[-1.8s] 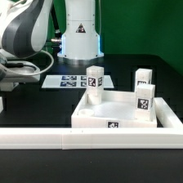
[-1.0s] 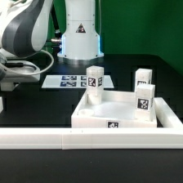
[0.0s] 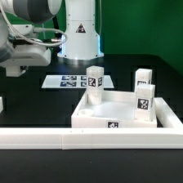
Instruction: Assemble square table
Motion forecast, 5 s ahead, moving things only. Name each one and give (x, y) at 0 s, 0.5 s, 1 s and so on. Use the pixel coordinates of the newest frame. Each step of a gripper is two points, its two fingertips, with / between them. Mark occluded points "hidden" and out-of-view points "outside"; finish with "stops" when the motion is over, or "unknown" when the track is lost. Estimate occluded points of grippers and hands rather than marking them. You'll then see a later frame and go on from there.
white table leg: (17, 69) (20, 67) (24, 66) (21, 68) (30, 70) (43, 72) (60, 73) (73, 72) (78, 72) (81, 74) (81, 77)
gripper: (12, 68)/(22, 67) (15, 68)/(26, 67) (19, 66)/(32, 65) (10, 67)/(23, 67) (35, 68)/(49, 68) (47, 72)/(61, 72) (54, 73)/(68, 73) (74, 71)/(89, 70) (67, 68)/(82, 69) (74, 72)/(90, 72) (75, 75)/(91, 75)

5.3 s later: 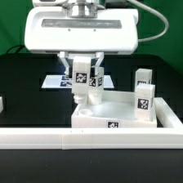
white table leg: (81, 79) (76, 85) (83, 87) (85, 89) (87, 91) (86, 91) (88, 91) (86, 91) (87, 91) (87, 93) (86, 96)
gripper: (71, 78)/(87, 78) (67, 85)/(82, 85) (75, 86)/(91, 86) (80, 89)/(95, 89) (79, 89)/(94, 90) (78, 89)/(94, 89) (81, 89)/(96, 89) (78, 89)/(93, 89) (79, 89)/(94, 89) (80, 89)/(95, 89) (78, 93)/(93, 94)

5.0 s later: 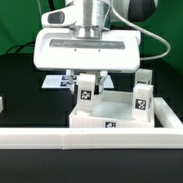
white table leg: (86, 96) (81, 97) (78, 98) (77, 97) (77, 97) (77, 97) (77, 97) (77, 97) (77, 97) (79, 97) (81, 98)
white square tabletop with legs: (114, 111) (108, 112) (107, 112) (107, 112) (107, 112) (107, 112) (107, 112) (107, 112) (107, 112) (108, 111) (109, 111)
gripper: (78, 93)/(93, 94) (74, 95)/(89, 96) (71, 96)/(89, 98) (63, 96)/(96, 98) (60, 82)/(95, 84) (61, 86)/(95, 86) (63, 90)/(96, 88) (60, 89)/(94, 87) (62, 86)/(96, 86) (70, 87)/(86, 87) (73, 87)/(88, 88)

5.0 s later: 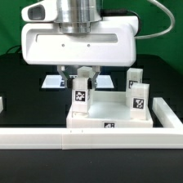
white table leg: (81, 98) (93, 99) (99, 100) (102, 100) (102, 100) (102, 100) (102, 100) (102, 100) (102, 100) (101, 100) (105, 100)
white square tabletop with legs: (109, 111) (109, 109) (108, 108) (106, 108) (106, 108) (106, 108) (106, 108) (106, 108) (106, 108) (106, 108) (104, 108)
gripper: (73, 87)/(88, 88) (83, 88)/(95, 90) (92, 88)/(99, 91) (92, 88)/(105, 93) (85, 89)/(112, 93) (86, 92)/(120, 92) (85, 93)/(119, 91) (87, 94)/(114, 91) (93, 93)/(108, 92) (93, 93)/(109, 93) (99, 92)/(111, 94)

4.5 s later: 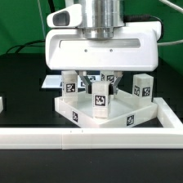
white table leg: (101, 100) (105, 100) (108, 100) (110, 100) (110, 100) (110, 100) (109, 101) (106, 101) (104, 101) (103, 102) (104, 102)
white square tabletop with legs: (106, 108) (104, 108) (102, 108) (101, 108) (101, 108) (101, 108) (101, 108) (101, 108) (102, 108) (103, 108) (104, 108)
gripper: (93, 93)/(109, 93) (99, 92)/(111, 94) (104, 91)/(112, 95) (101, 90)/(120, 97) (99, 91)/(131, 93) (95, 92)/(129, 91) (88, 94)/(120, 90) (95, 93)/(112, 91) (94, 93)/(109, 92) (95, 93)/(109, 93) (101, 92)/(111, 95)

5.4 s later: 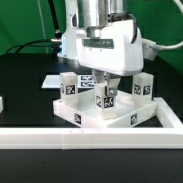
white table leg: (106, 102) (94, 103) (94, 103) (94, 103) (94, 103) (93, 103) (92, 103) (96, 103) (102, 103) (106, 104) (106, 104)
gripper: (102, 92)/(108, 94) (100, 90)/(115, 96) (89, 92)/(115, 95) (81, 94)/(113, 95) (75, 92)/(110, 91) (81, 92)/(102, 91) (82, 92)/(98, 91) (84, 92)/(99, 92) (93, 92)/(103, 93) (97, 91)/(102, 93) (95, 90)/(107, 94)

